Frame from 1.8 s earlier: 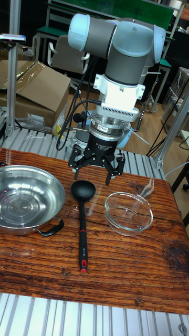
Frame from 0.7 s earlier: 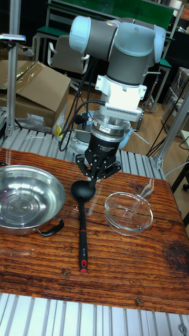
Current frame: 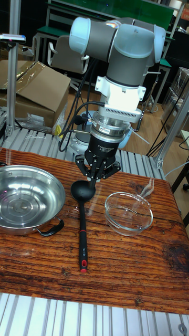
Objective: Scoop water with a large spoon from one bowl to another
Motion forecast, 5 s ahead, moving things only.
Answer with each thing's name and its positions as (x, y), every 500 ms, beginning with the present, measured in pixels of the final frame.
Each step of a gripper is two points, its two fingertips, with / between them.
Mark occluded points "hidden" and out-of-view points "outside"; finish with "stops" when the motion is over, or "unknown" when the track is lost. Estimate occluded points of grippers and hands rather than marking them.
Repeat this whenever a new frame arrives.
black two-finger gripper: (90, 189)/(93, 190) (91, 190)/(94, 191) (92, 191)/(94, 191) (92, 191)/(94, 192) (91, 192)/(94, 192) (91, 192)/(93, 192) (90, 192)/(93, 193) (92, 192)/(94, 193) (93, 191)/(95, 192) (94, 192)/(97, 193) (95, 194)/(98, 194)

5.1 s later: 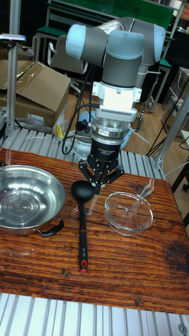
black two-finger gripper: (96, 194)/(98, 195) (94, 199)/(97, 199) (92, 213)/(95, 214) (87, 225)/(94, 226) (82, 236)/(92, 237) (76, 247)/(91, 248) (75, 252)/(90, 253) (76, 258)/(90, 258) (75, 259)/(89, 260) (75, 260)/(87, 261) (74, 261)/(85, 262)

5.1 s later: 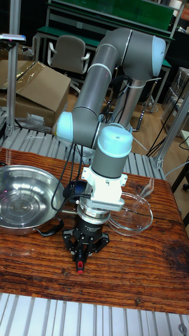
black ladle with red trim: (80, 224) (82, 220) (83, 214) (84, 207) (85, 199) (78, 199) (69, 198) (65, 199) (62, 201) (60, 202) (60, 204)
black two-finger gripper: (74, 261)/(85, 262) (77, 257)/(88, 259) (81, 251)/(92, 252) (86, 244)/(97, 244) (91, 237)/(102, 236) (90, 236)/(100, 233) (89, 234)/(98, 230) (90, 233)/(98, 228) (90, 231)/(98, 226) (91, 230)/(98, 224) (92, 229)/(99, 223)

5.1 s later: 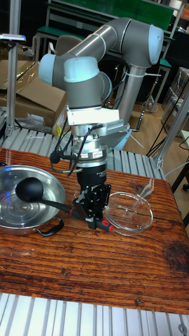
black ladle with red trim: (61, 205) (62, 205) (63, 203) (64, 200) (64, 197) (63, 194) (59, 193) (51, 195) (49, 196) stops
black two-finger gripper: (92, 229)/(99, 223) (93, 228)/(100, 222) (93, 226)/(100, 220) (92, 224)/(100, 218) (91, 222)/(99, 216) (90, 219)/(98, 213) (86, 219)/(94, 213) (79, 222)/(86, 216) (77, 224)/(84, 217) stops

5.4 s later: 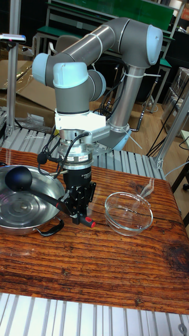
black ladle with red trim: (47, 197) (46, 200) (45, 203) (46, 202) (47, 202) (47, 202) (48, 202) (48, 202) (46, 203) (43, 203) (41, 203)
black two-finger gripper: (76, 224)/(83, 218) (76, 224)/(84, 217) (76, 224)/(84, 216) (73, 226)/(83, 217) (71, 227)/(81, 218) (70, 229)/(79, 220) (69, 231)/(78, 223) (69, 234)/(76, 226) (65, 233)/(75, 226) (61, 232)/(75, 227) (61, 230)/(76, 225)

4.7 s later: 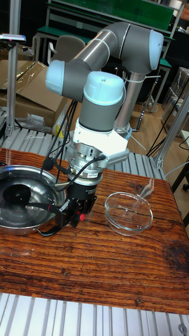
black two-finger gripper: (59, 232)/(75, 227) (63, 230)/(77, 224) (67, 227)/(80, 221) (71, 225)/(82, 218) (68, 228)/(79, 219) (66, 229)/(77, 220) (64, 230)/(76, 221) (63, 229)/(77, 220) (62, 229)/(76, 219) (60, 230)/(74, 219) (59, 231)/(73, 220)

